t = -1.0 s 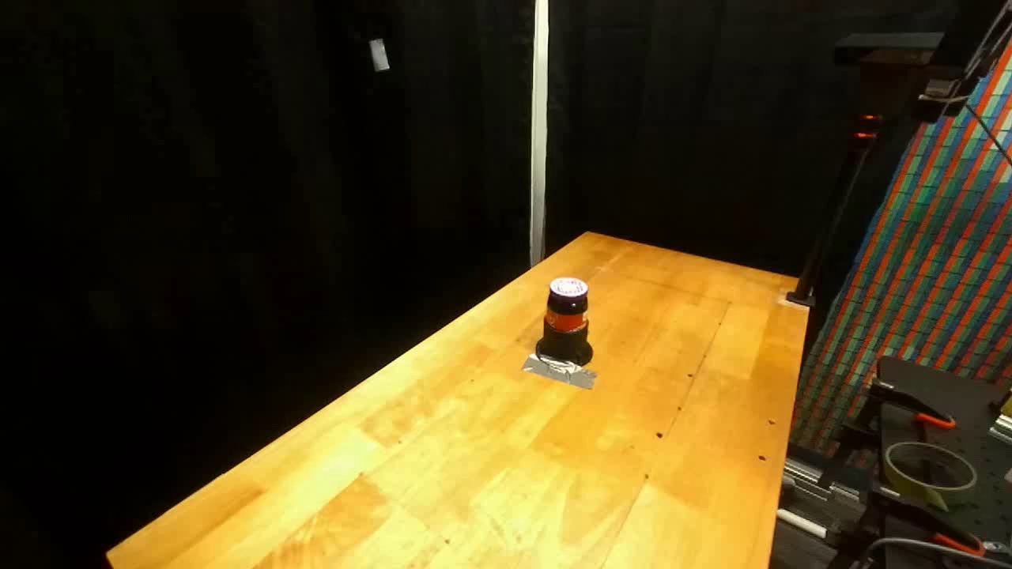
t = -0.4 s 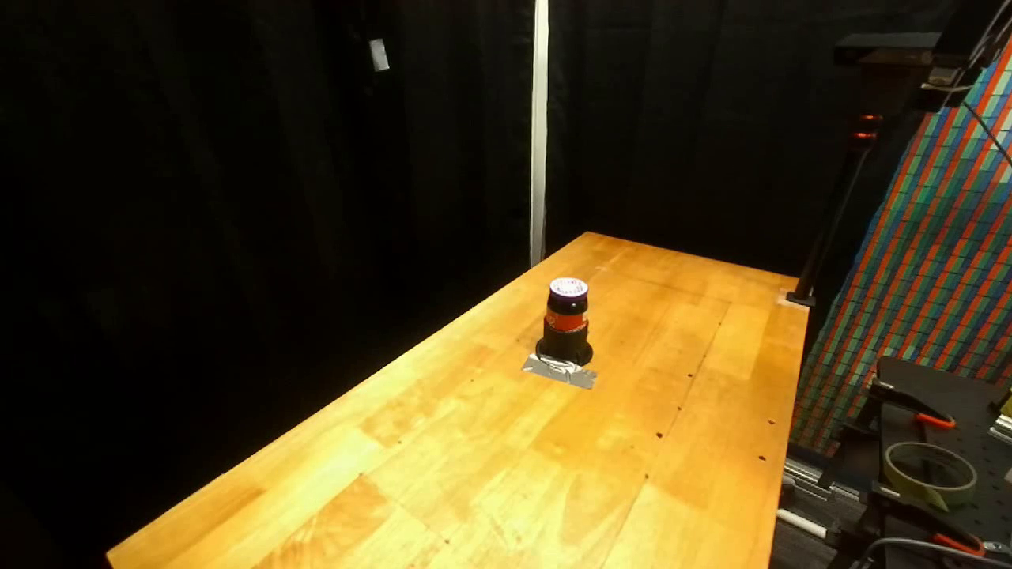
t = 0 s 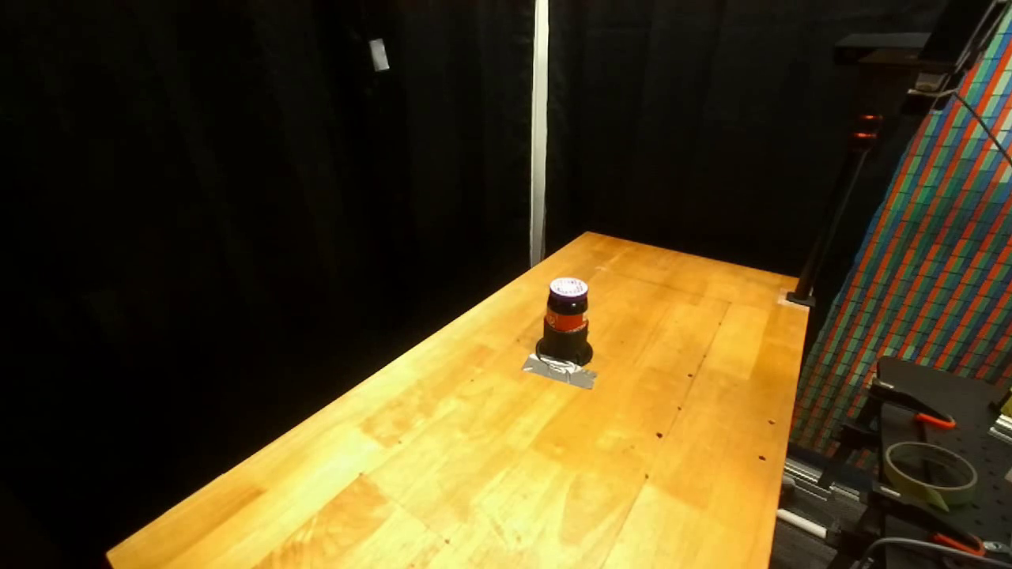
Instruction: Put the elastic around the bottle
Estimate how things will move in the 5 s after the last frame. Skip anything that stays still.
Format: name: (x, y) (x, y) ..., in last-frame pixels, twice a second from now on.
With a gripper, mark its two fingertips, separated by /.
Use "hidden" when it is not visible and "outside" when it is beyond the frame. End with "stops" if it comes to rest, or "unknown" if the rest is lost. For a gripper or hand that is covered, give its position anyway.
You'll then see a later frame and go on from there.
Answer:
thin elastic band: (928, 95) (763, 147) (610, 215) (567, 253) (558, 270) (558, 279) (558, 288) (557, 289) (558, 291) (560, 297) (571, 296)
gripper: (924, 106)/(905, 116) (765, 149)/(749, 166) (621, 206)/(600, 230) (577, 250)/(554, 274) (571, 262)/(545, 285) (574, 282)/(547, 304) (575, 293)/(546, 312) (568, 289)/(538, 306) (568, 286)/(538, 304) (570, 294)/(541, 315) (586, 291)/(557, 310)

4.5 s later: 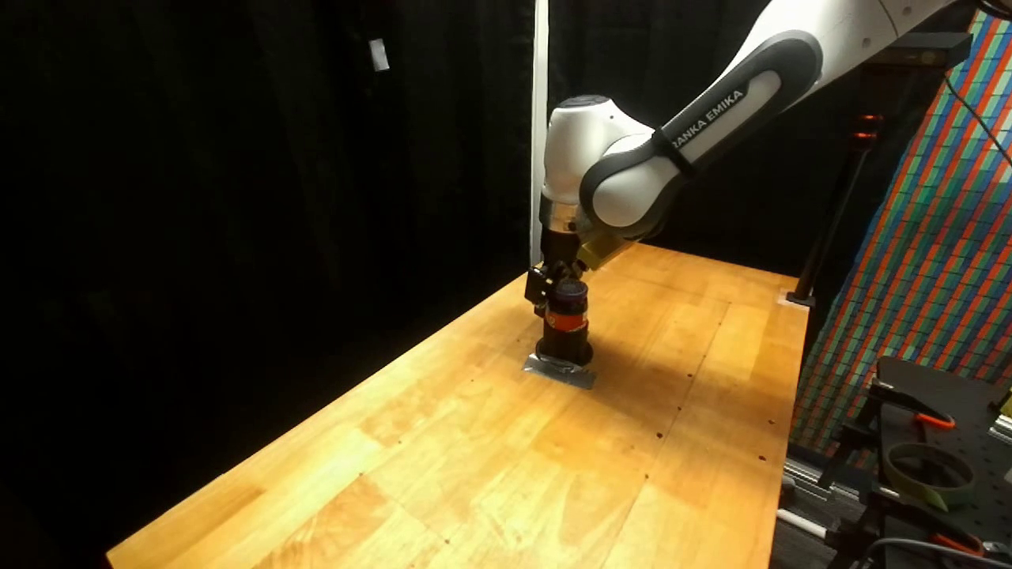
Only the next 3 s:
thin elastic band: (560, 297) (570, 296) (581, 294) (582, 298) (580, 303) (579, 302) (570, 298)
gripper: (568, 292)/(540, 313) (584, 292)/(556, 311) (607, 293)/(578, 307) (615, 298)/(588, 313) (615, 303)/(591, 323) (615, 305)/(606, 314) (599, 297)/(598, 298)

